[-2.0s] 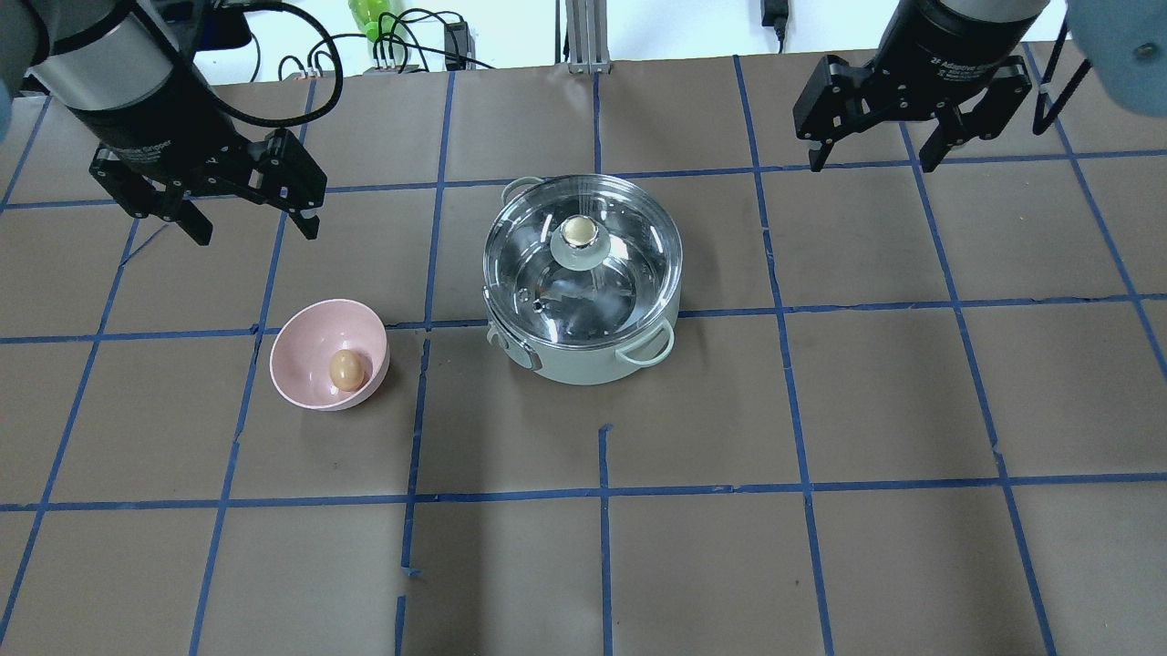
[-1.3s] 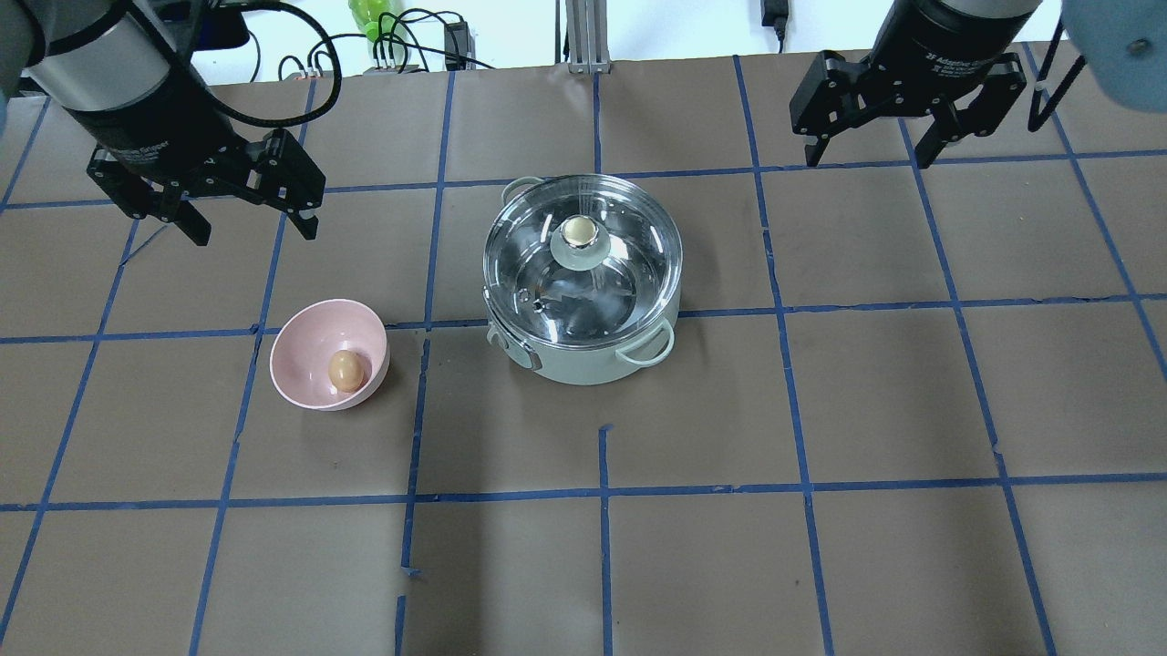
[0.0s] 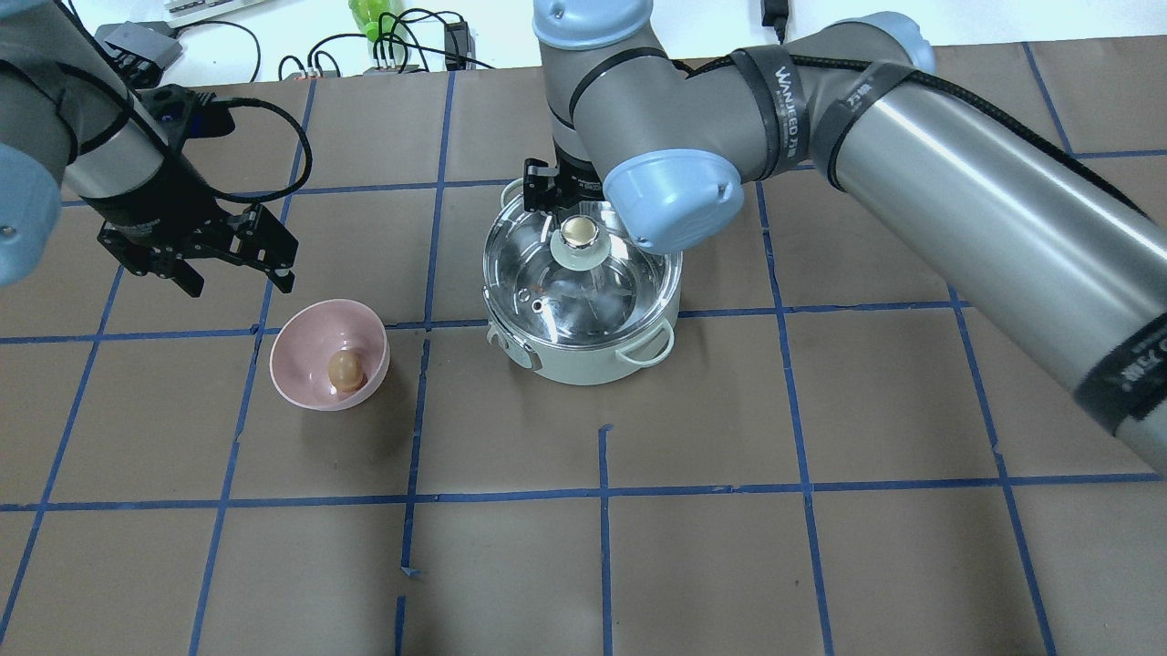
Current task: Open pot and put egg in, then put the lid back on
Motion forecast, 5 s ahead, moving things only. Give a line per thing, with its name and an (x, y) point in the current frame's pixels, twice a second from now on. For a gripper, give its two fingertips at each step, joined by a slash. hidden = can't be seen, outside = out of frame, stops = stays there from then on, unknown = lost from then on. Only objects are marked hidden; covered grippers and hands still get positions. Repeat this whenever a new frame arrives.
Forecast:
glass pot lid: (582, 261) (582, 261) (582, 261) (582, 261) (582, 261) (583, 258) (585, 247) (622, 227) (716, 205) (809, 182) (856, 183)
robot's left gripper: (205, 291)/(288, 286) (231, 322)/(306, 317) (249, 329)/(320, 323) (264, 341)/(334, 327) (289, 356)/(358, 336) (303, 356)/(368, 337) (307, 366)/(372, 344) (311, 374)/(374, 350) (316, 374)/(373, 351) stops
robot's right gripper: (568, 223)/(645, 224) (553, 228)/(629, 228) (553, 233)/(623, 233) (560, 238)/(617, 238) (563, 240)/(614, 240) (569, 240)/(608, 240) (568, 222)/(609, 222) (593, 199)/(637, 199) (702, 167)/(751, 168) (807, 143)/(860, 144) (845, 151)/(899, 150)

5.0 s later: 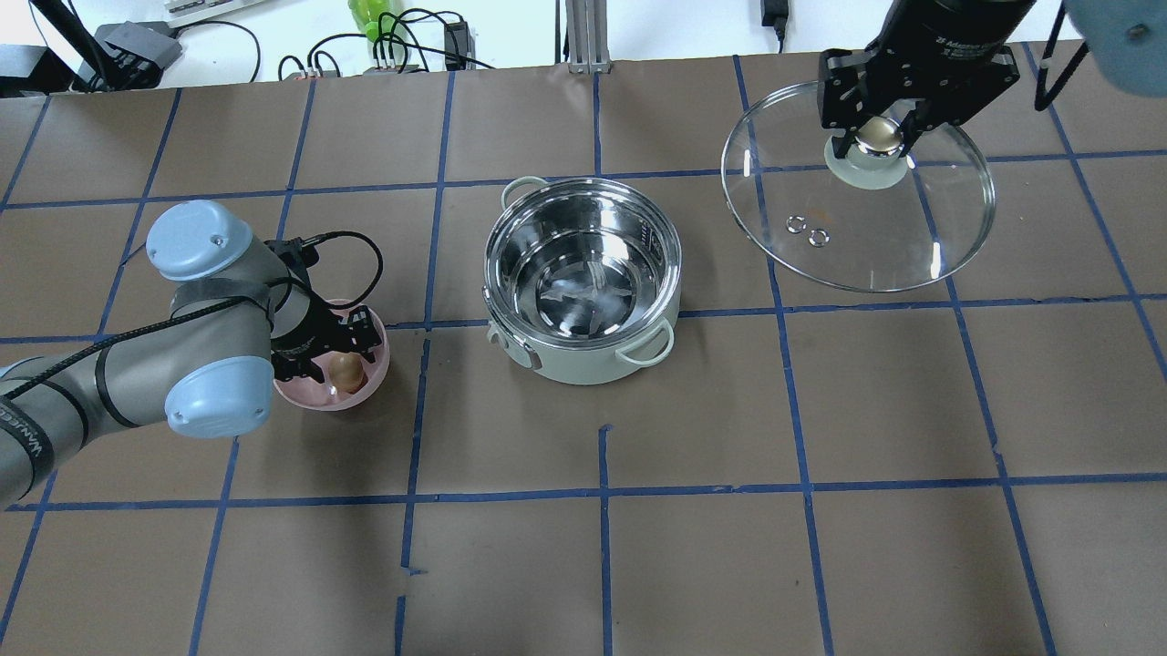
brown egg: (346, 370) (346, 370) (346, 370) (343, 365) (335, 344) (363, 305) (400, 263) (443, 235) (503, 243) (523, 259) (526, 283)
robot's left gripper: (324, 377)/(372, 357) (335, 375)/(366, 362) (336, 373)/(364, 362) (334, 369)/(362, 358) (324, 341)/(353, 330) (327, 321)/(356, 310) (359, 270)/(390, 260) (438, 222)/(469, 211) (508, 233)/(540, 225) (510, 254)/(542, 248) (503, 261)/(540, 254)

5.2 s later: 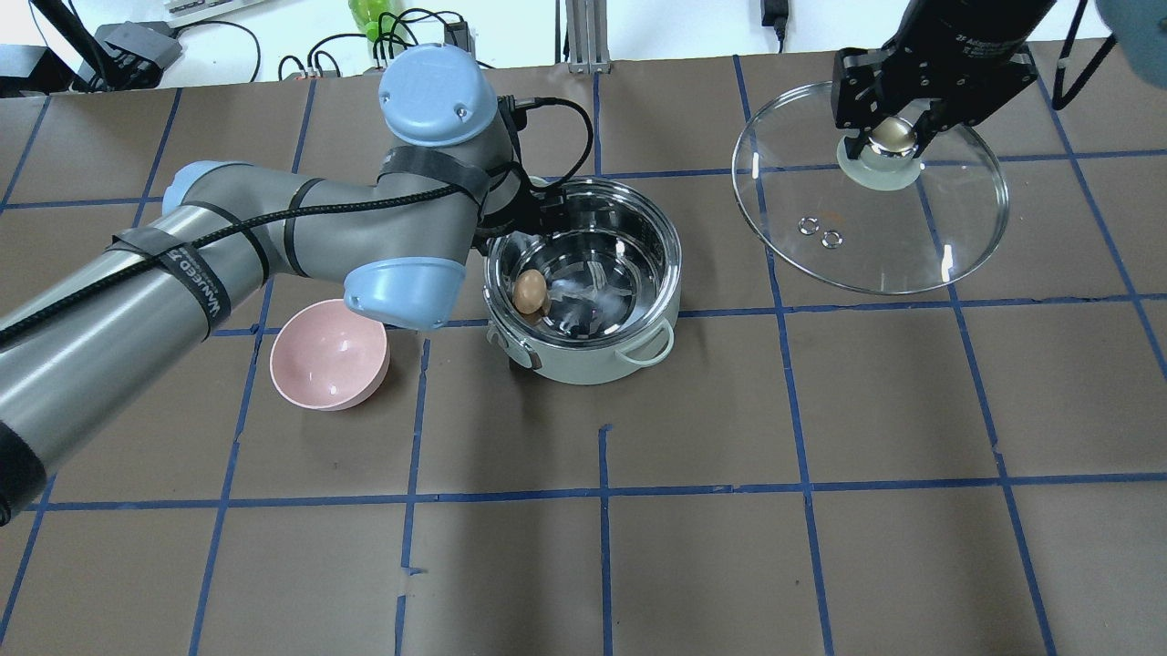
glass pot lid: (870, 186) (845, 181) (740, 199) (624, 221) (589, 239) (583, 249) (581, 255) stops
robot's left gripper: (491, 248)/(545, 239) (395, 202)/(472, 190) (234, 219)/(332, 212) (199, 217)/(301, 208) (203, 223)/(305, 217) stops
robot's right gripper: (859, 151)/(914, 151) (838, 145)/(893, 146) (706, 152)/(755, 154) (605, 190)/(649, 194) (573, 216)/(614, 219) (567, 227)/(607, 229) (565, 232)/(605, 234) stops

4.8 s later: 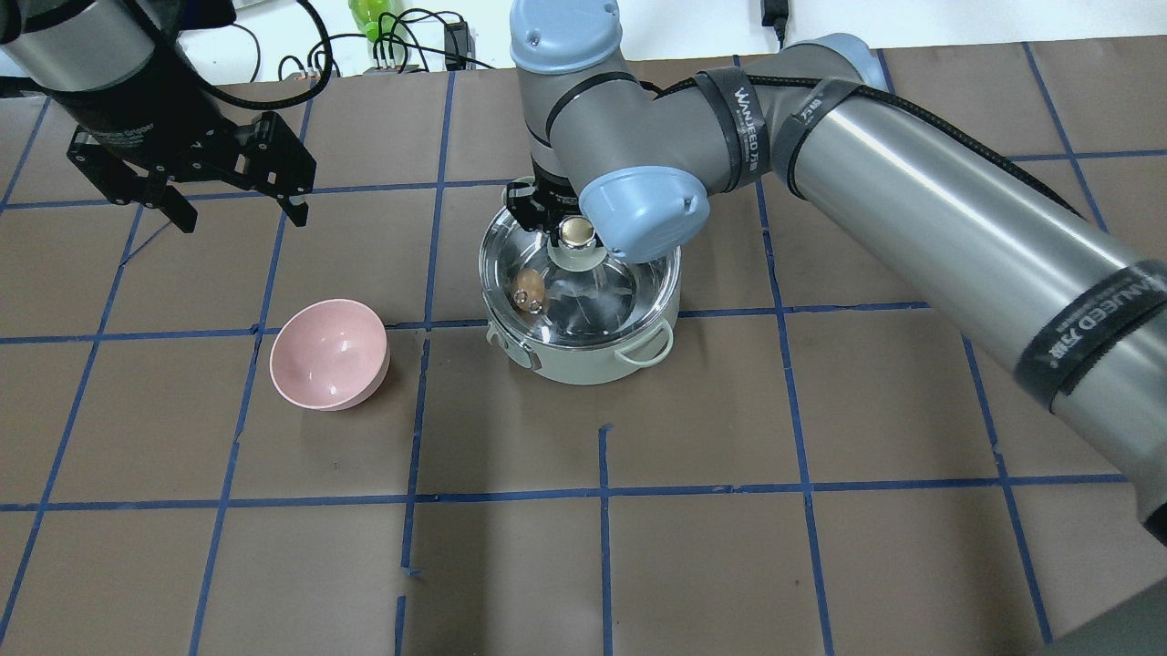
robot's right gripper: (564, 242)/(604, 242) (564, 241)/(603, 239) (561, 247)/(611, 245) (553, 231)/(630, 230) (618, 194)/(703, 198) (756, 161)/(855, 165) (791, 163)/(894, 166) (790, 164)/(893, 168) (787, 165)/(890, 169) (784, 167)/(886, 170) (775, 171)/(876, 173)

